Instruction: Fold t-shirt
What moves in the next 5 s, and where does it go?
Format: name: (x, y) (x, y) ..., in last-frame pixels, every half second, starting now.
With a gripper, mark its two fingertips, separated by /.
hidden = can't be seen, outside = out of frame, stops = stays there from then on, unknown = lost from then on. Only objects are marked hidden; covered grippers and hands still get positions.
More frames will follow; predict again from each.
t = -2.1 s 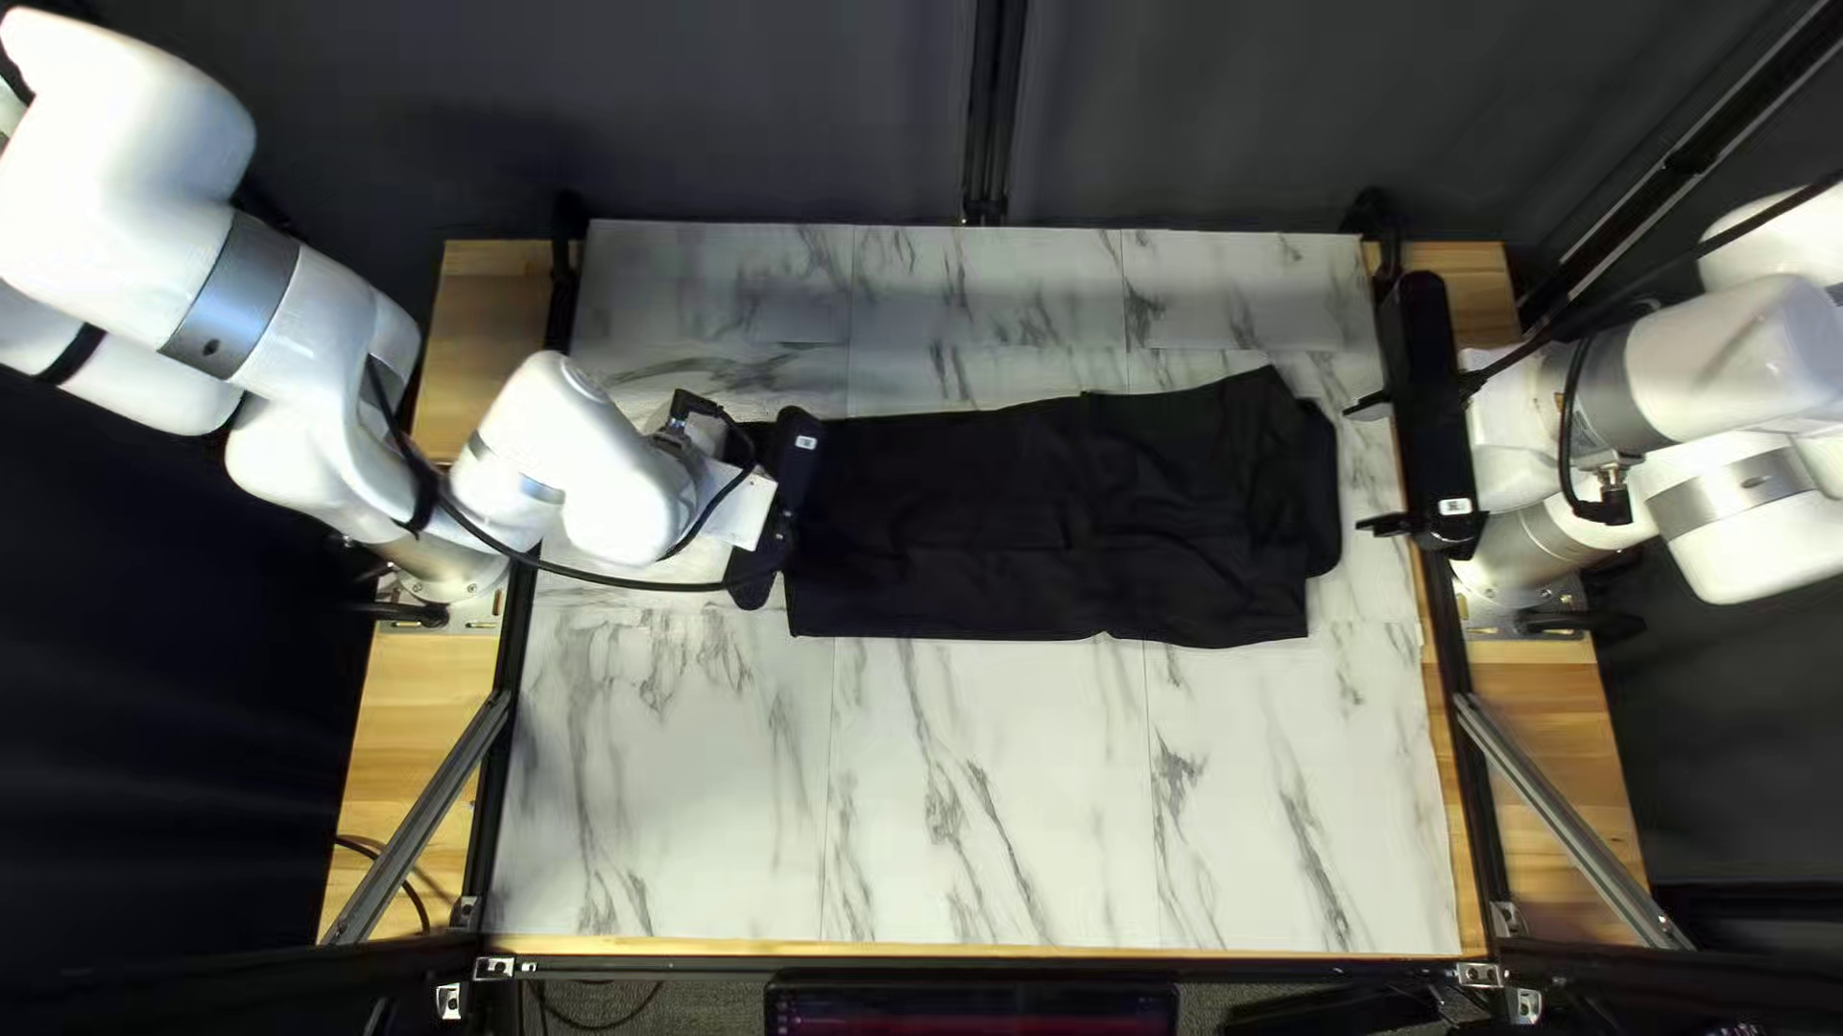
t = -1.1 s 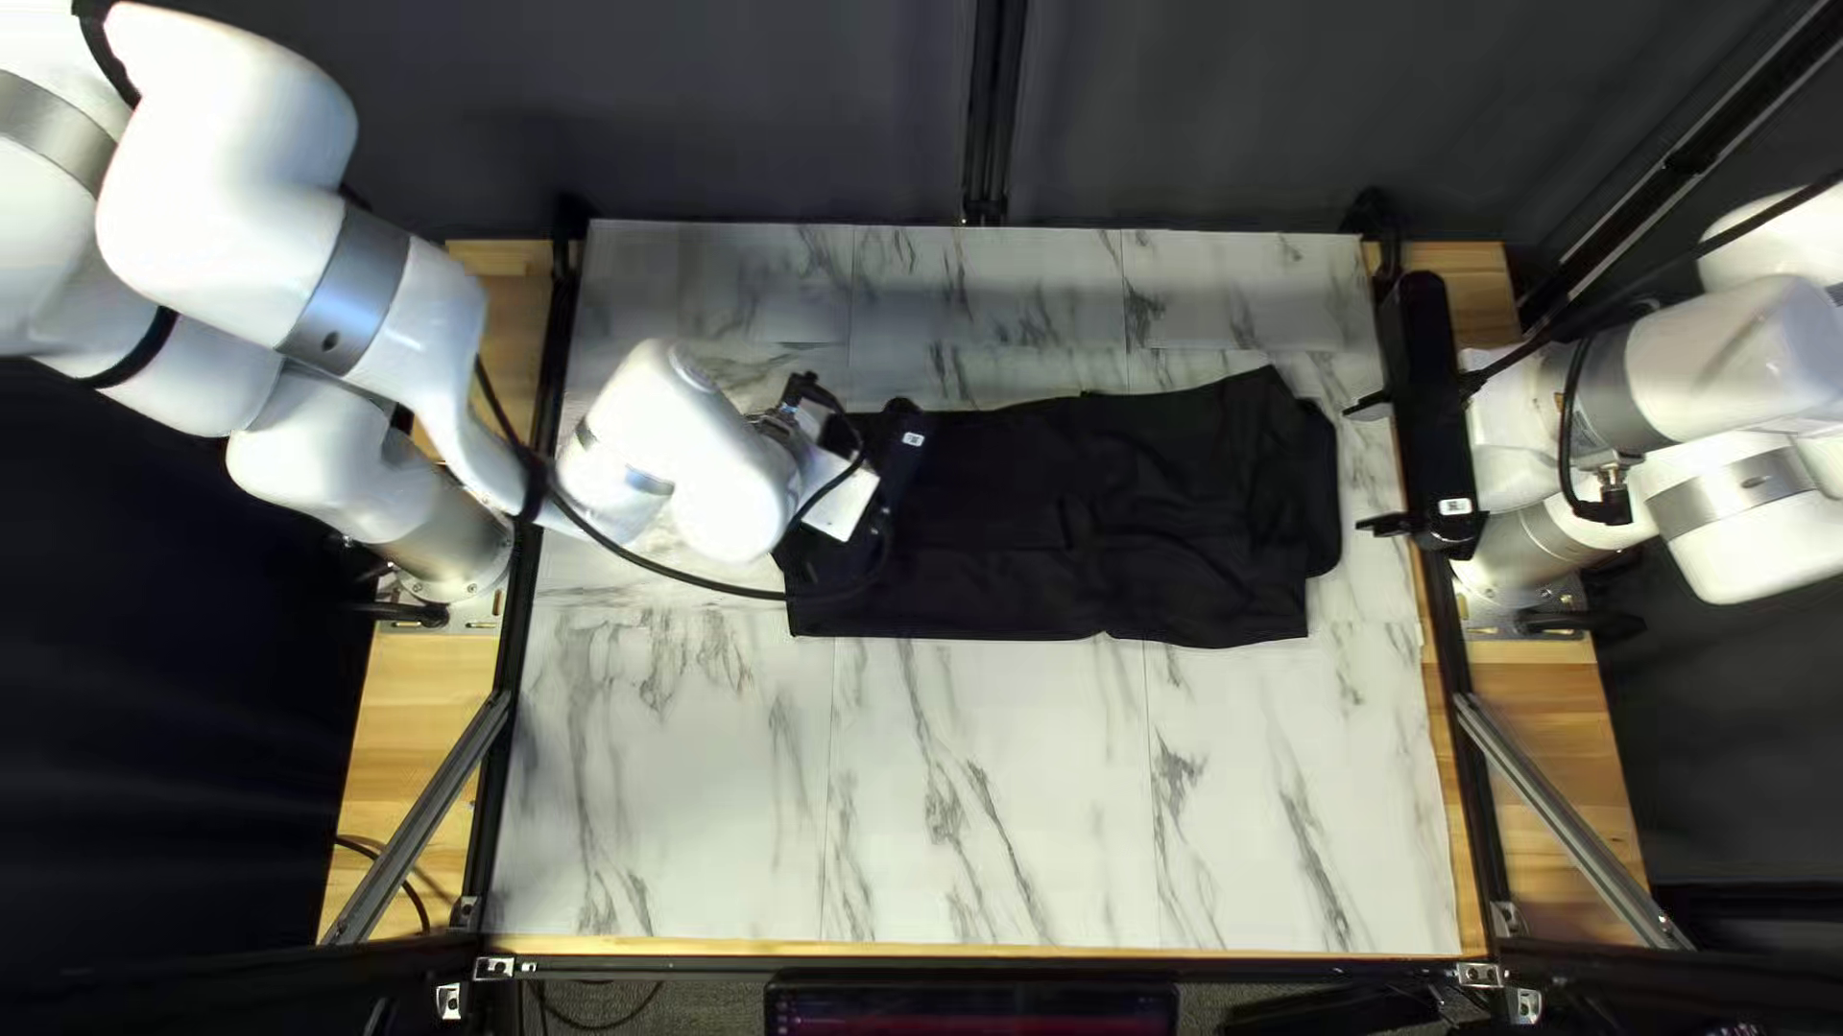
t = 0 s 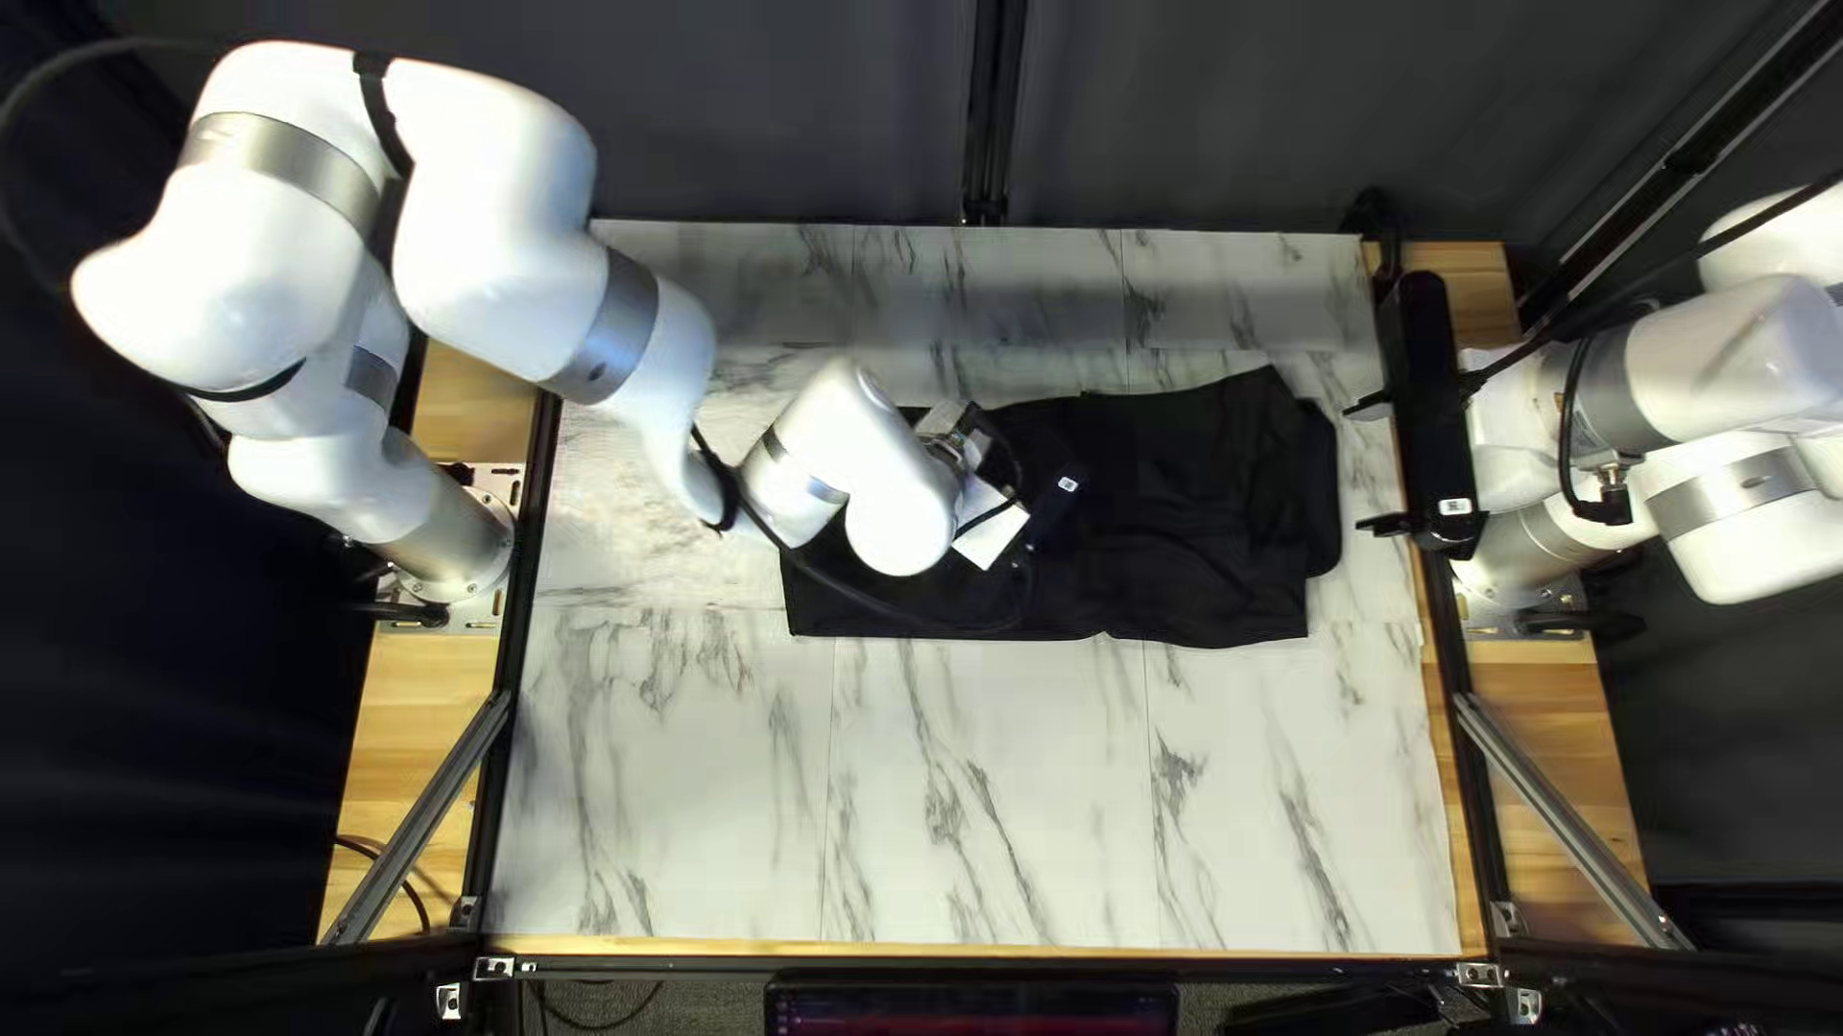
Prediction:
left gripper: (1022, 498)/(1011, 512) (1007, 484)/(996, 498) (921, 492)/(910, 507) (884, 476)/(870, 490) (890, 494)/(875, 503) (896, 512)/(879, 516) (901, 529)/(884, 529) (896, 529)/(879, 527) (898, 532)/(881, 529) (923, 541)/(906, 538) (940, 546)/(923, 546)

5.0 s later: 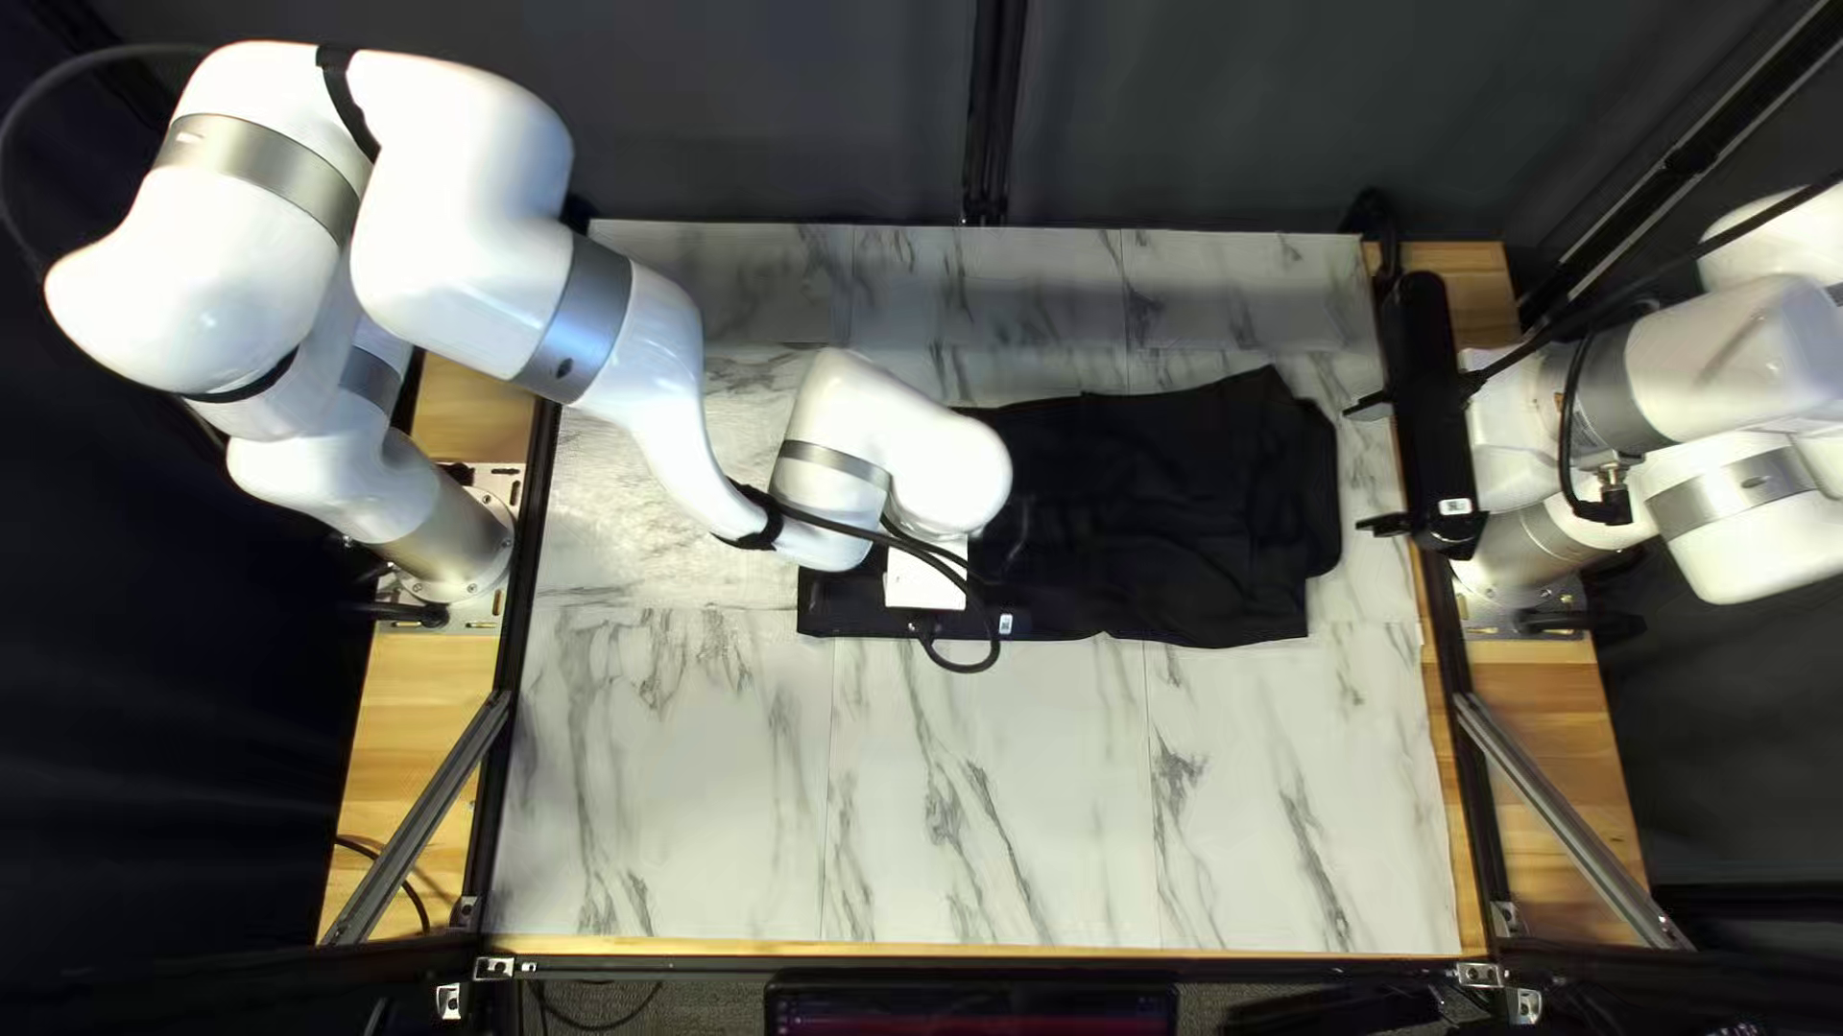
left gripper: (942, 547)/(924, 547) (974, 565)/(956, 567) (988, 580)/(971, 585) (986, 582)/(971, 590) (973, 581)/(958, 588) (951, 585)/(935, 589) (936, 596)/(919, 596) (933, 607)/(916, 607) (947, 596)/(930, 596) (973, 544)/(955, 544) (992, 508)/(975, 506)

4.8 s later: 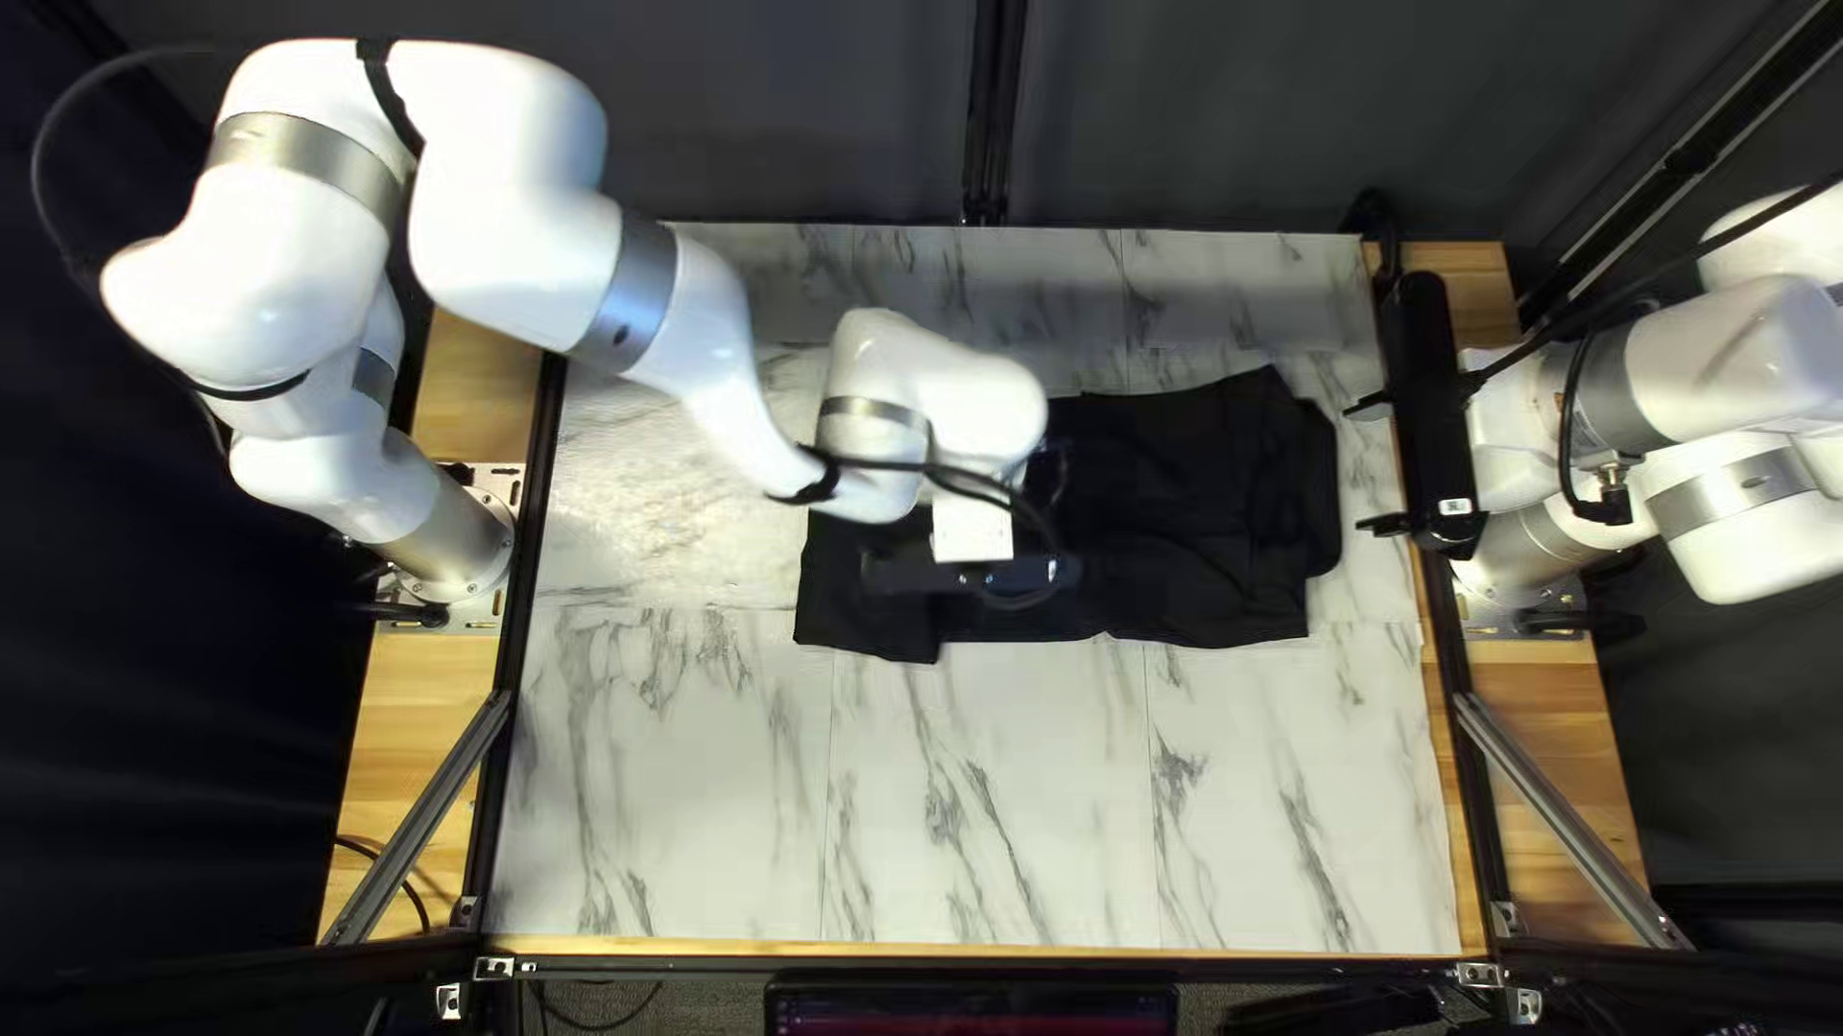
left gripper: (988, 512)/(971, 512) (999, 501)/(982, 496) (982, 504)/(965, 498) (965, 486)/(947, 480) (955, 465)/(938, 460) (956, 458)/(939, 453) (969, 485)/(951, 483) (972, 494)/(954, 492) (963, 492)/(946, 489) (949, 489)/(931, 487) (911, 491)/(894, 489)

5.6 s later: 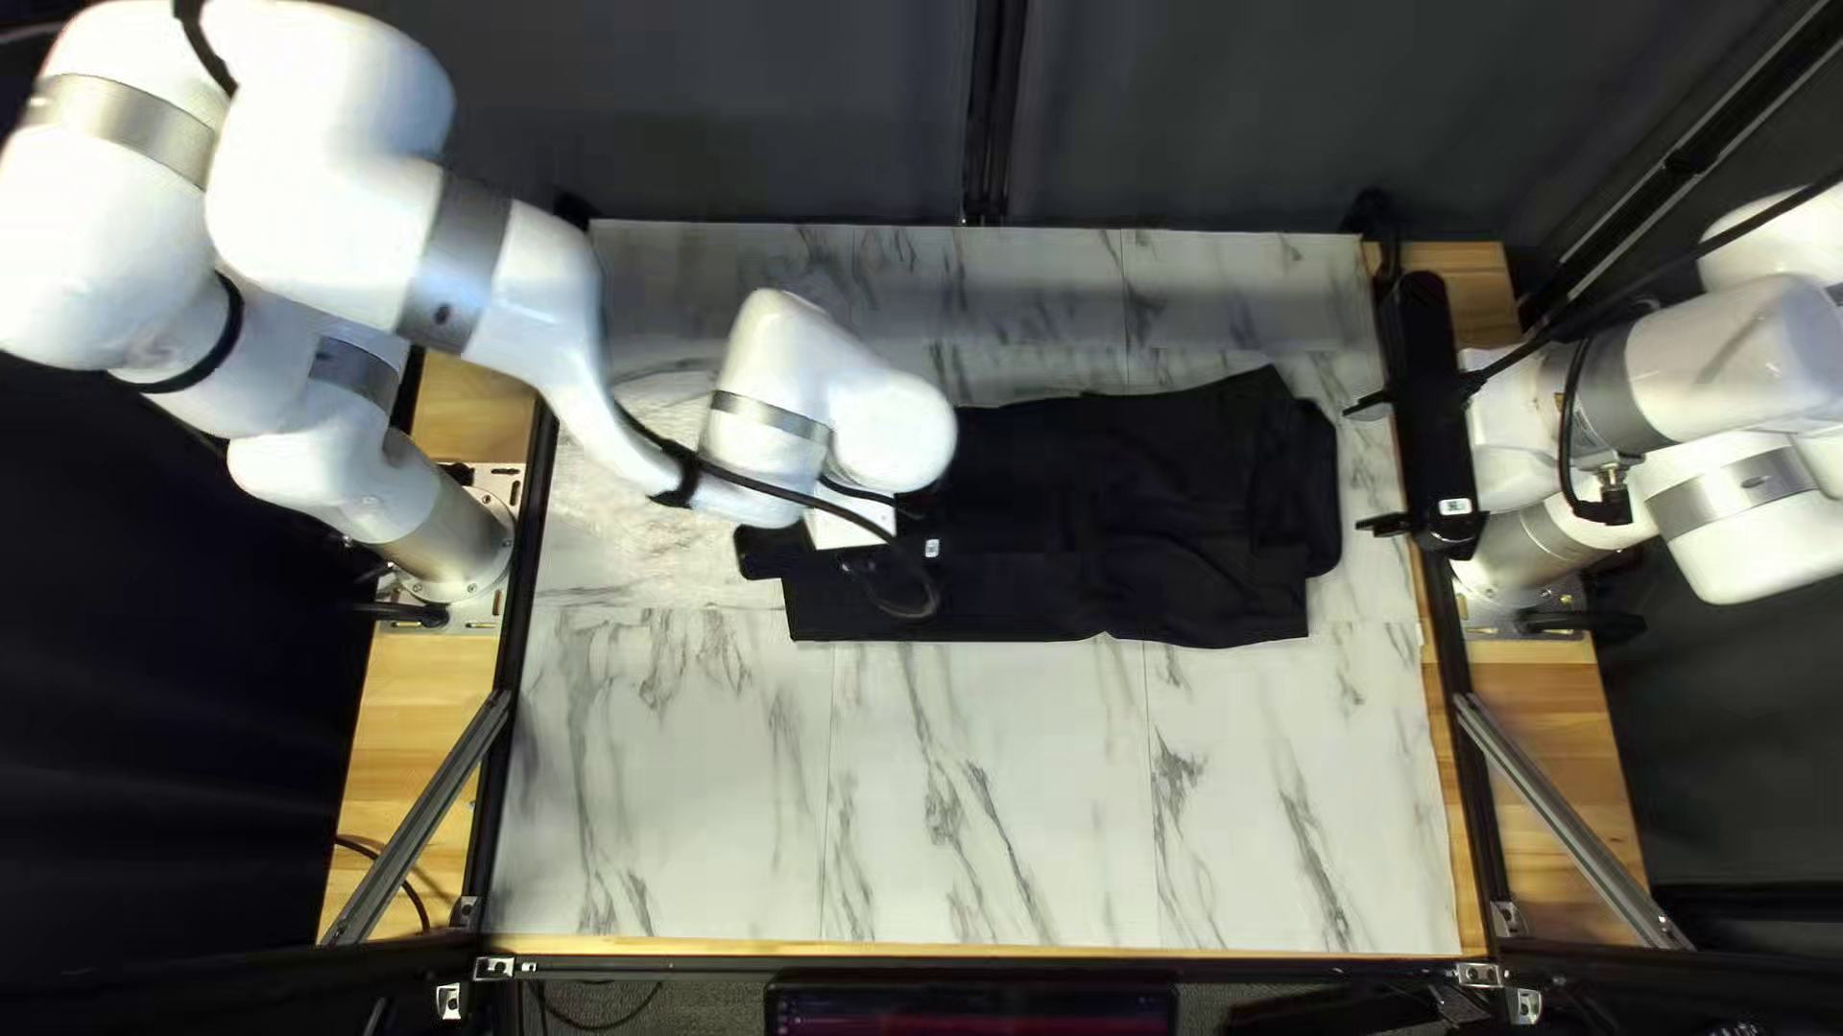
left gripper: (867, 492)/(849, 492) (877, 501)/(860, 501) (887, 509)/(870, 509) (798, 507)/(781, 507) (815, 503)/(798, 503) (888, 491)/(871, 491) (930, 478)/(913, 478) (918, 466)/(893, 467) (838, 398)/(789, 426) (760, 298)/(693, 382) (767, 302)/(698, 402)

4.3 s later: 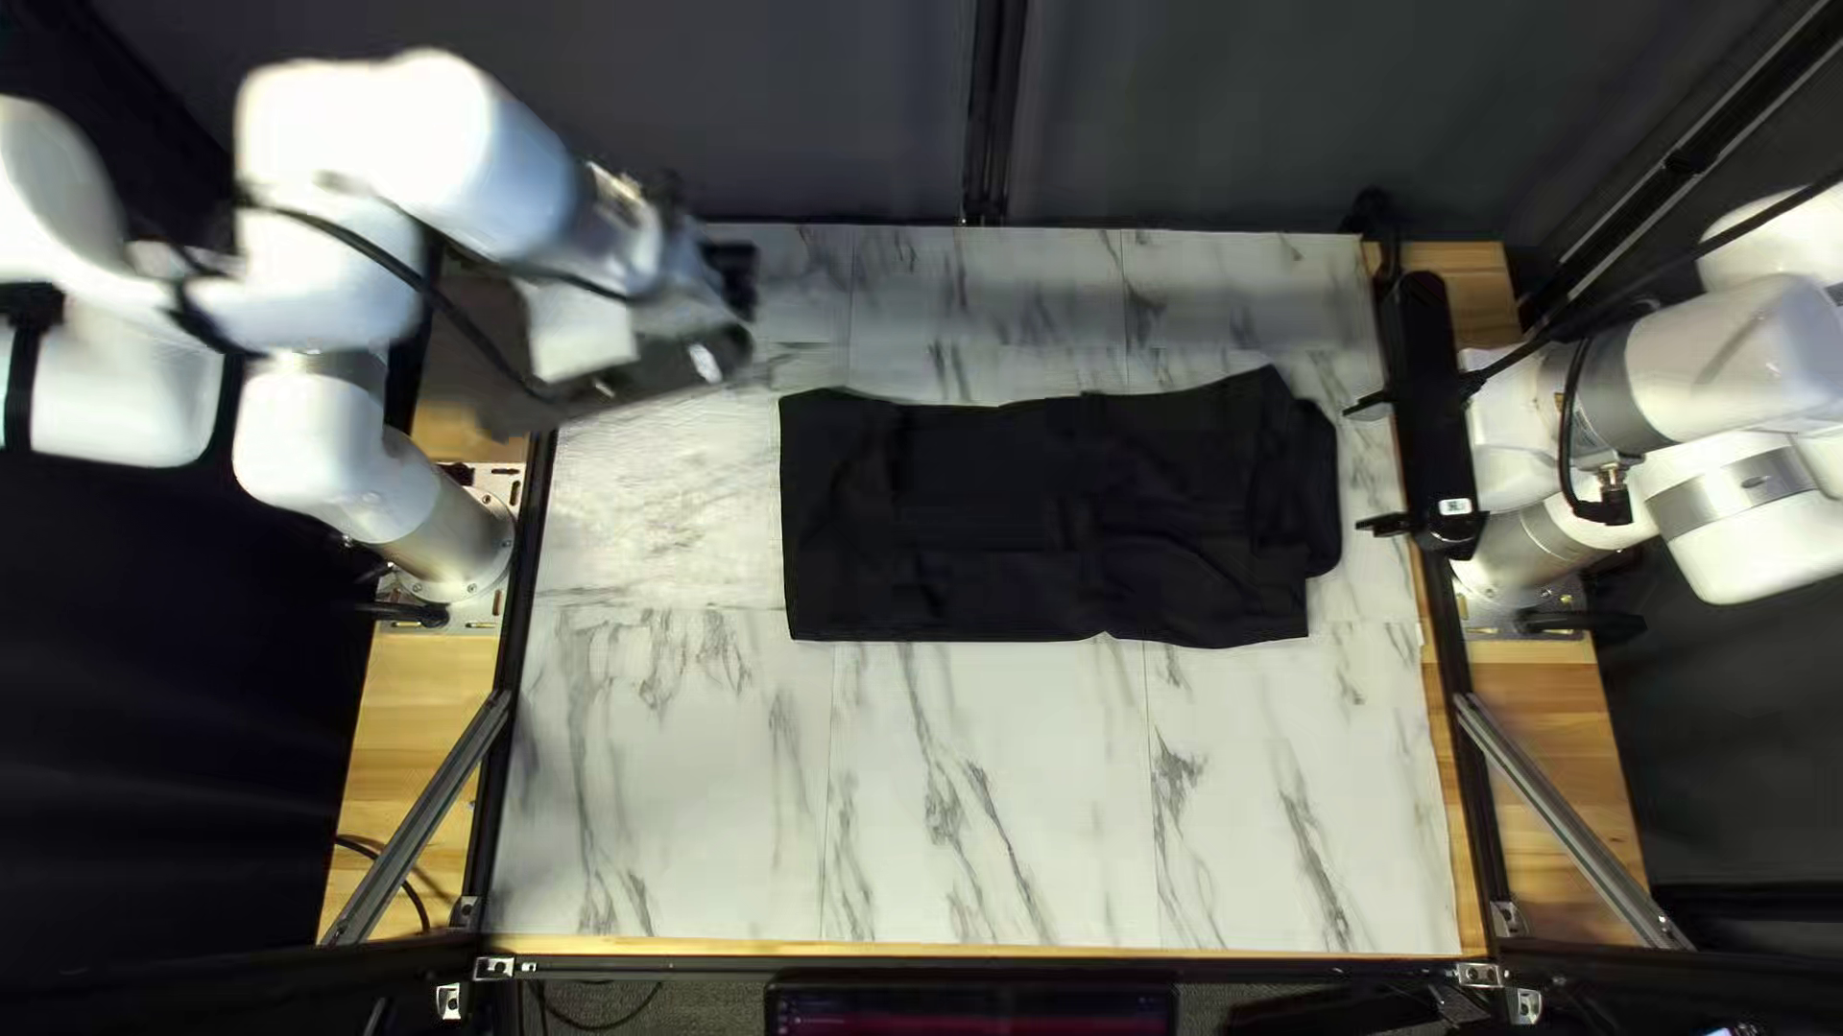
left gripper: (757, 296)/(691, 374) (765, 301)/(696, 395) (772, 305)/(701, 415) (771, 303)/(701, 428) (739, 280)/(680, 412) (726, 270)/(671, 406) stops
right gripper: (1345, 409)/(1356, 524) (1345, 409)/(1356, 524) (1345, 409)/(1356, 524) (1345, 409)/(1356, 524) (1345, 409)/(1356, 524) (1345, 409)/(1356, 524) (1152, 442)/(1166, 541) (1024, 495)/(1036, 549) (1011, 532)/(1017, 550) (939, 541)/(947, 555) (927, 570)/(936, 584)

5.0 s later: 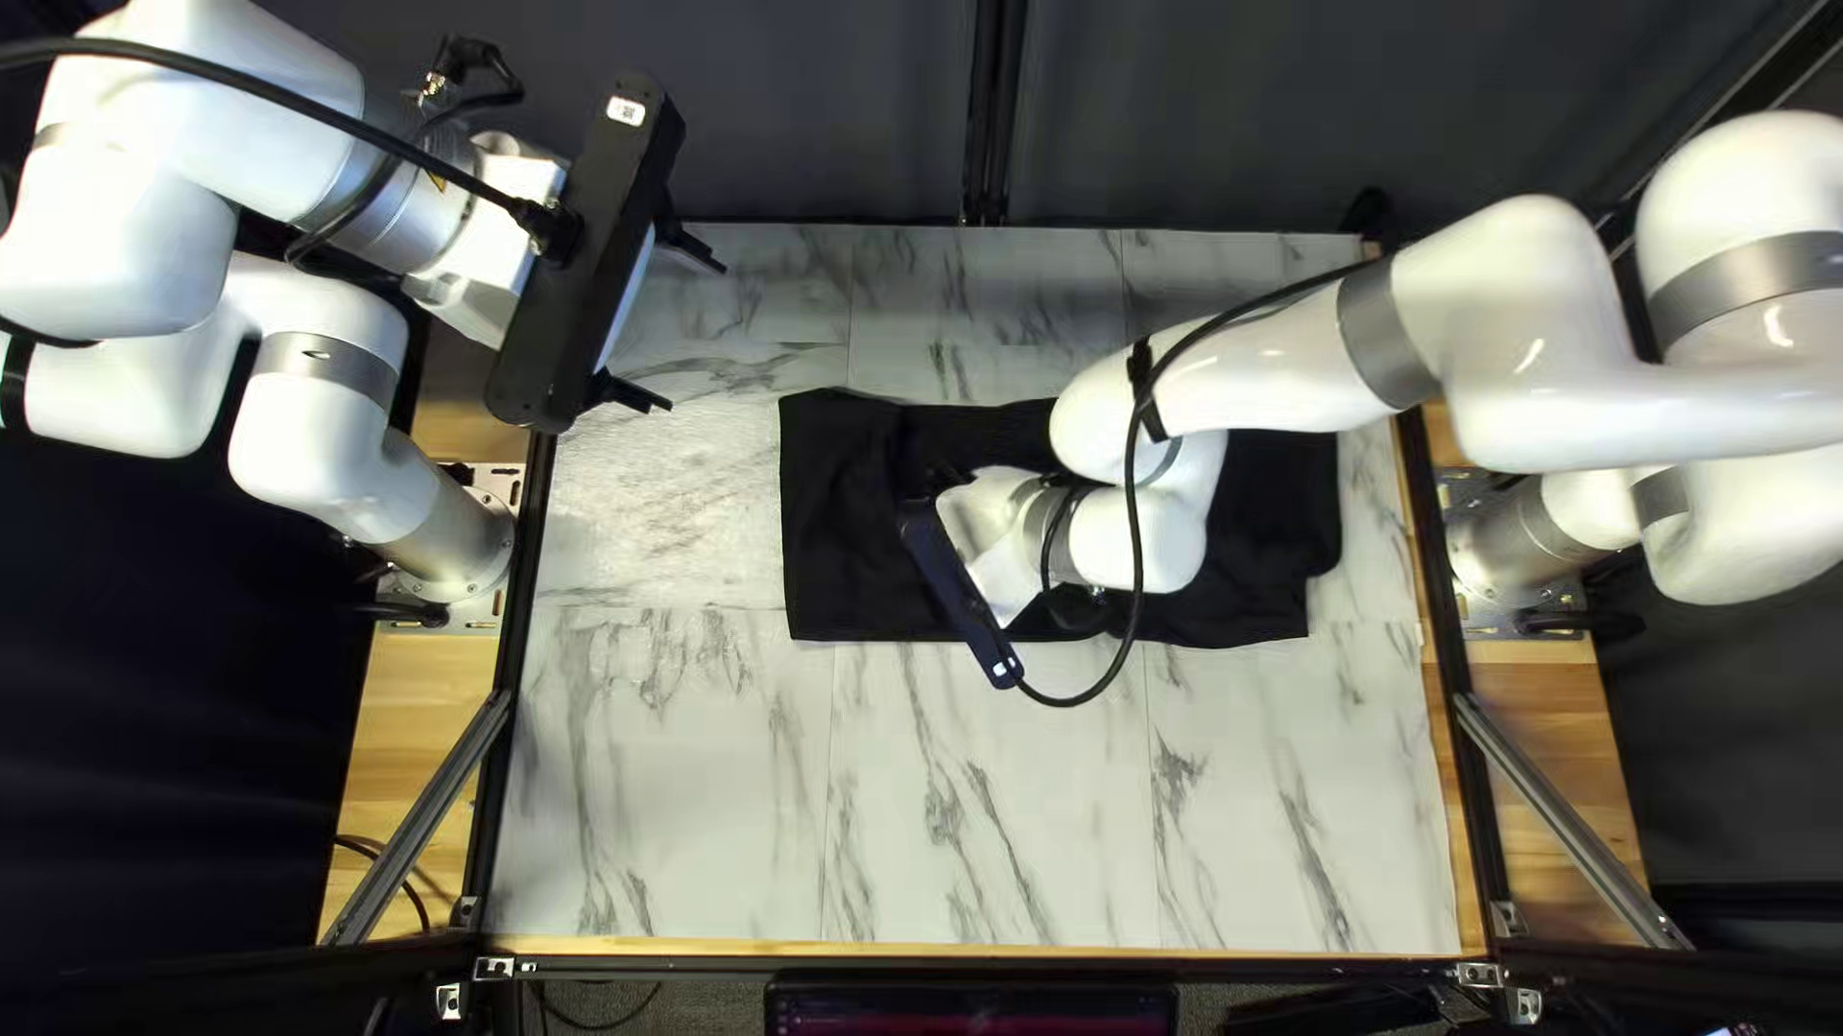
right gripper: (927, 570)/(936, 584) (904, 594)/(913, 609) (901, 630)/(910, 645) (902, 596)/(911, 610) (918, 596)/(927, 611) (913, 594)/(922, 608) (897, 595)/(906, 609) (886, 591)/(895, 605) (875, 584)/(884, 599) (870, 565)/(879, 579) (864, 504)/(872, 518)

